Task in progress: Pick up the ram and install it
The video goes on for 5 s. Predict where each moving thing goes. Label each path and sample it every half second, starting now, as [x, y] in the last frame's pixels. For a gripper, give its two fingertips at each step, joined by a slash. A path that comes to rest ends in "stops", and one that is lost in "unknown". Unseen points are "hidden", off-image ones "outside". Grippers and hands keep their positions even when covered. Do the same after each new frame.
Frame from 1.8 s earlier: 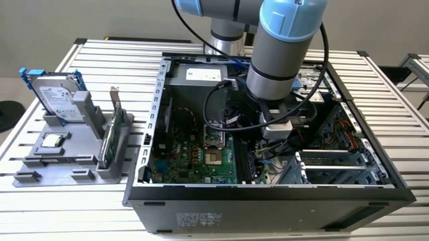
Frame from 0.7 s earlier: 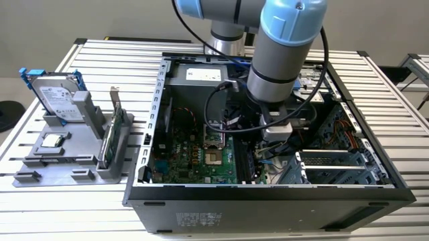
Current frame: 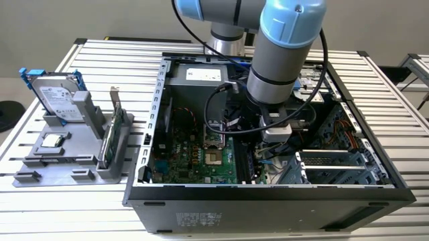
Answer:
gripper: [249, 149]/[249, 149] [249, 149]/[249, 149] [232, 147]/[268, 145] [232, 146]/[269, 145] [233, 142]/[270, 141] [234, 137]/[273, 136] stops

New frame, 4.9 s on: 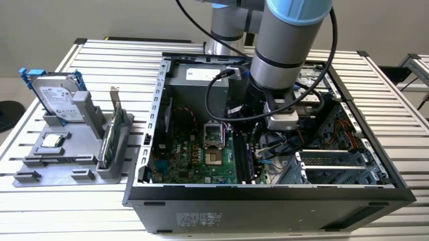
gripper: [234, 137]/[271, 136] [233, 137]/[270, 136] [233, 139]/[269, 138] [232, 139]/[269, 138] [250, 141]/[250, 141] [249, 141]/[249, 141] [249, 140]/[249, 140] [250, 138]/[250, 138] stops

